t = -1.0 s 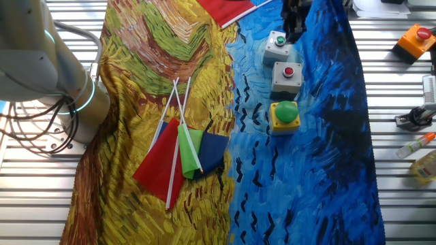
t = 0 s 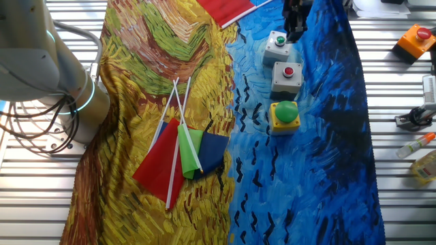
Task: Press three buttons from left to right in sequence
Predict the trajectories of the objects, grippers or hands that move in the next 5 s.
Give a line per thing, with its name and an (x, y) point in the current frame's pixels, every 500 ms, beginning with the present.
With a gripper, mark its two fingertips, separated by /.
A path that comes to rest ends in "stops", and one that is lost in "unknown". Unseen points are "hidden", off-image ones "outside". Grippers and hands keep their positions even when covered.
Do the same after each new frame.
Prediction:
gripper: (286, 29)/(288, 40) (286, 29)/(288, 40) (285, 29)/(288, 40) (286, 29)/(289, 40) (285, 29)/(289, 41) (284, 29)/(288, 41) (279, 26)/(283, 37) (276, 24)/(279, 35) stops

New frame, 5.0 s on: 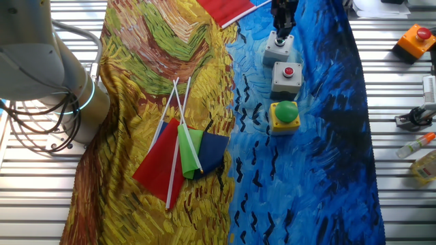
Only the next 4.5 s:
gripper: (276, 26)/(278, 37) (276, 27)/(279, 38) (276, 27)/(278, 38) (277, 23)/(280, 34) (279, 20)/(282, 32) (279, 16)/(284, 28) (280, 17)/(283, 26) (279, 19)/(279, 19) (275, 18)/(275, 18) (275, 18)/(275, 18)

